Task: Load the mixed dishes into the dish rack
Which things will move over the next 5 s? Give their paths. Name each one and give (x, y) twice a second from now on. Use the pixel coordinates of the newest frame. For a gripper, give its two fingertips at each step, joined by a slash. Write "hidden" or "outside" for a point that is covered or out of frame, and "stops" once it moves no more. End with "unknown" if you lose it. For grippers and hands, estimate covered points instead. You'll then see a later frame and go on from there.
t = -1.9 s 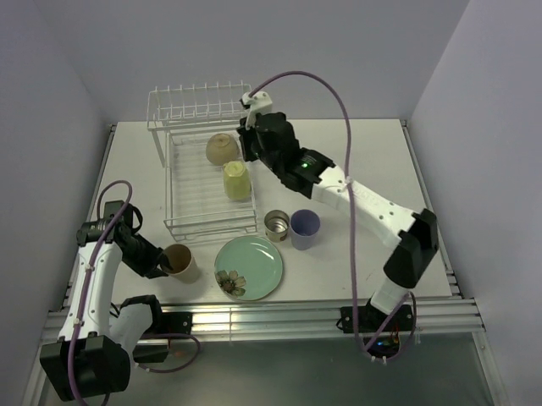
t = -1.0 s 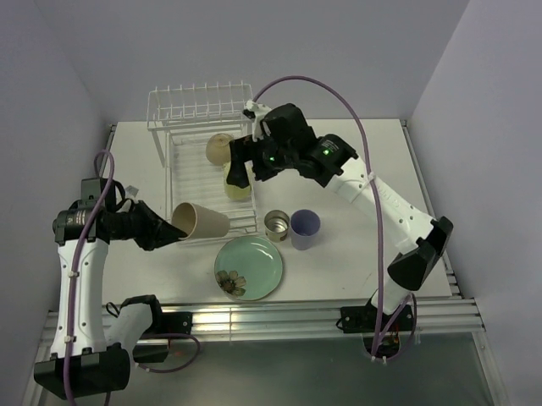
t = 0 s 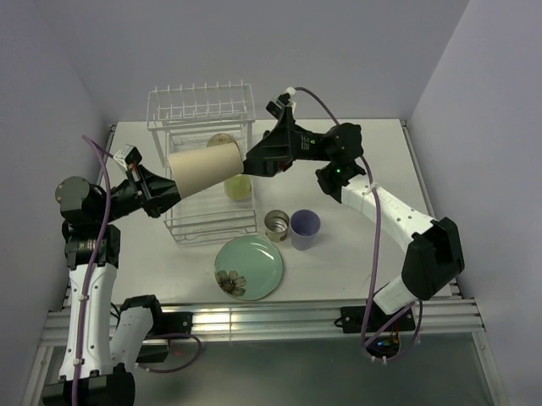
tall beige cup: (204, 169) (202, 168) (198, 171) (195, 158) (198, 175) (201, 178) (201, 177) (200, 164) (203, 166) stops
robot's left gripper: (192, 187)/(192, 187) (191, 186)/(191, 186) (198, 203)/(188, 176) (195, 240)/(194, 206) (195, 256)/(196, 222) (195, 262)/(198, 228) (195, 264)/(199, 230) (195, 264)/(198, 231) (196, 264)/(198, 231) (196, 264)/(198, 230) (193, 258)/(197, 226)
robot's right gripper: (246, 156)/(237, 169) (224, 154)/(217, 167) (215, 155)/(210, 166) (196, 123)/(208, 128) (188, 164)/(207, 156) (187, 175)/(206, 162) (186, 177)/(204, 165) (186, 159)/(205, 149) (190, 161)/(209, 151) (187, 162)/(212, 150) (200, 158)/(227, 145)

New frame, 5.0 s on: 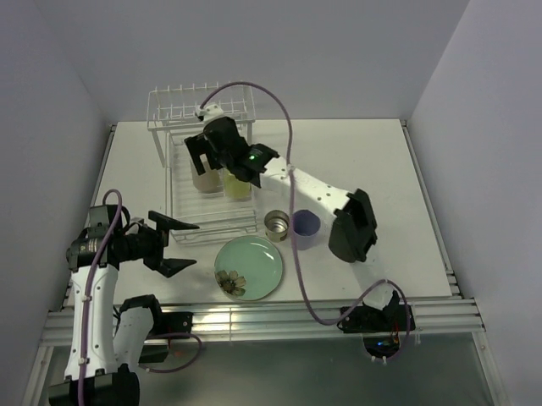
purple cup: (305, 229) (305, 229) (305, 229) (305, 229) (303, 222) (294, 207) (260, 219) hidden hidden (209, 243) (209, 244)
robot's left gripper: (194, 259)/(197, 227) (186, 246)/(197, 219) (195, 237)/(211, 214) (200, 233)/(218, 213) (202, 247)/(219, 233) (204, 240)/(221, 229) (216, 236)/(236, 228) (227, 246)/(248, 239) (222, 248)/(225, 247) (205, 242)/(205, 242) (217, 243)/(217, 243)
robot's right gripper: (198, 160)/(225, 147) (294, 165)/(324, 164) (309, 212)/(334, 214) (309, 219)/(325, 221) (317, 220)/(317, 220) (312, 203)/(312, 203) (275, 211)/(275, 211) (250, 225)/(250, 225) (222, 251)/(258, 240) (288, 237)/(307, 227) (244, 245)/(258, 231)

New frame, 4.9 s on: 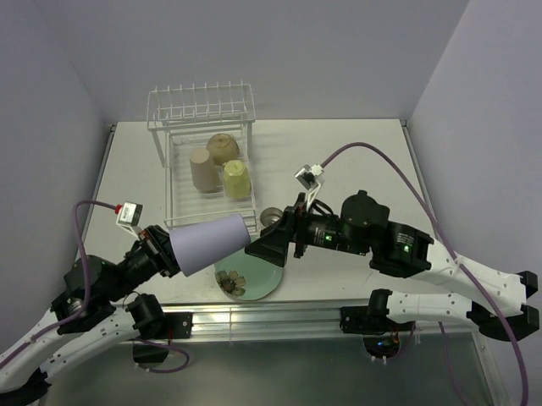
purple cup: (208, 244) (213, 247) (214, 248) (214, 249) (215, 241) (205, 179) (208, 174) (211, 185) (214, 195) stops
robot's left gripper: (213, 242)/(213, 242) (220, 244)/(220, 245) (223, 245)/(222, 246) (225, 246)/(224, 247) (219, 242)/(215, 240) (167, 249)/(174, 229) (168, 249)/(183, 230) (166, 249)/(181, 231) (169, 252)/(184, 233) (172, 254)/(187, 236) (179, 255)/(195, 238)
robot's right gripper: (246, 246)/(260, 232) (237, 244)/(241, 229) (232, 256)/(231, 241) (231, 252)/(228, 236) (228, 241)/(229, 229) (204, 181)/(225, 172) (202, 179)/(224, 168) (205, 190)/(225, 179) (206, 196)/(229, 183) (224, 197)/(250, 183) (266, 218)/(288, 208)

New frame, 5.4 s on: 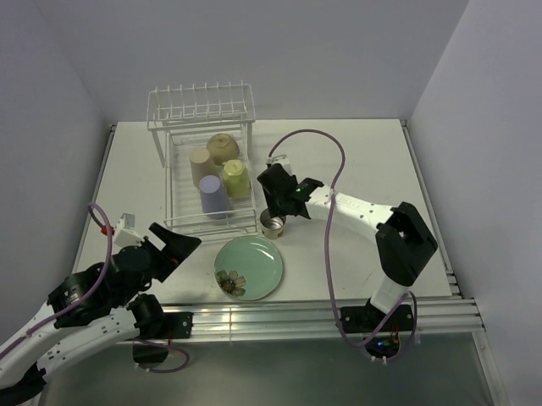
cream and brown metal cup: (273, 222) (280, 214) (280, 227) (281, 234) (275, 238) (259, 243) (248, 244) (233, 235) (183, 198) (164, 174) (171, 182)
robot's left gripper: (183, 256)/(199, 239) (199, 253)/(220, 242) (224, 241)/(239, 246) (235, 242)/(245, 256) (242, 242)/(249, 257) (245, 243)/(250, 259) (244, 243)/(249, 257) (236, 241)/(243, 249) (177, 213)/(197, 204) (149, 182)/(171, 169) (164, 192)/(184, 182)
robot's right gripper: (276, 210)/(291, 205) (287, 217)/(287, 217) (296, 214)/(296, 214) (281, 230)/(281, 230) (276, 236)/(276, 236) (256, 241)/(256, 241) (247, 238)/(247, 238) (242, 232)/(247, 234) (268, 213)/(286, 214) (282, 219)/(300, 218) (286, 225)/(304, 225)

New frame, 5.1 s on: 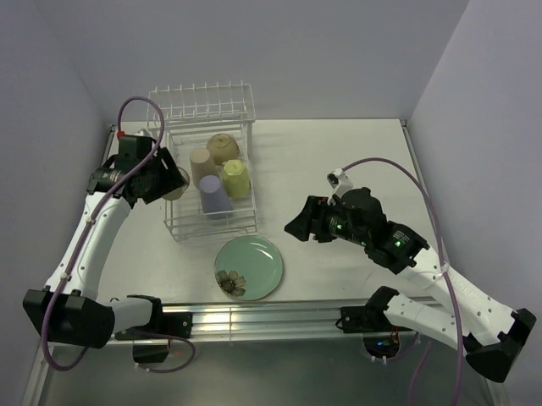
cream and brown metal cup: (172, 183) (179, 195) (185, 200) stops
green flower plate: (248, 268) (248, 268) (248, 268) (248, 268) (248, 268) (248, 268) (248, 268) (245, 268) (241, 267) (247, 266) (259, 259)
robot's left gripper: (165, 193)/(185, 182) (171, 206)/(191, 196) (177, 211)/(196, 203) (178, 212)/(197, 204) (178, 212)/(204, 200) (174, 207)/(199, 194) (164, 200)/(190, 185) (159, 200)/(182, 184) (161, 203)/(185, 188) (163, 207)/(186, 192) (166, 210)/(188, 195)
robot's right gripper: (286, 227)/(304, 226) (286, 228)/(304, 228) (286, 231)/(304, 230) (285, 234)/(303, 234) (283, 241)/(301, 240) (280, 254)/(297, 254) (277, 269)/(291, 271) (271, 270)/(278, 274) (263, 274)/(266, 278) (273, 274)/(273, 274) (287, 259)/(287, 259)

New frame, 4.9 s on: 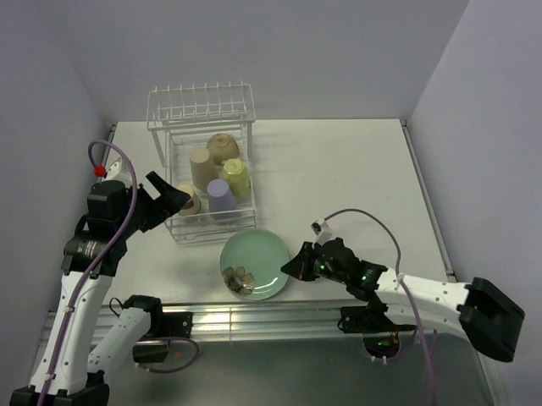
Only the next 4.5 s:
green flower plate: (255, 265) (271, 244) (281, 209) (262, 149) (233, 84) (229, 67) (225, 77) (223, 83) (224, 86) (228, 85)
robot's left gripper: (165, 210)/(188, 195) (166, 210)/(188, 196) (161, 211)/(184, 197) (156, 216)/(179, 201) (163, 222)/(184, 207) (169, 223)/(190, 209) stops
robot's right gripper: (282, 268)/(282, 268) (303, 254)/(303, 254) (314, 221)/(314, 221) (300, 168)/(300, 168) (255, 104)/(255, 104) (243, 80)/(243, 80) (241, 89)/(241, 89) (235, 96)/(235, 96) (235, 102)/(235, 102) (237, 101)/(237, 101)

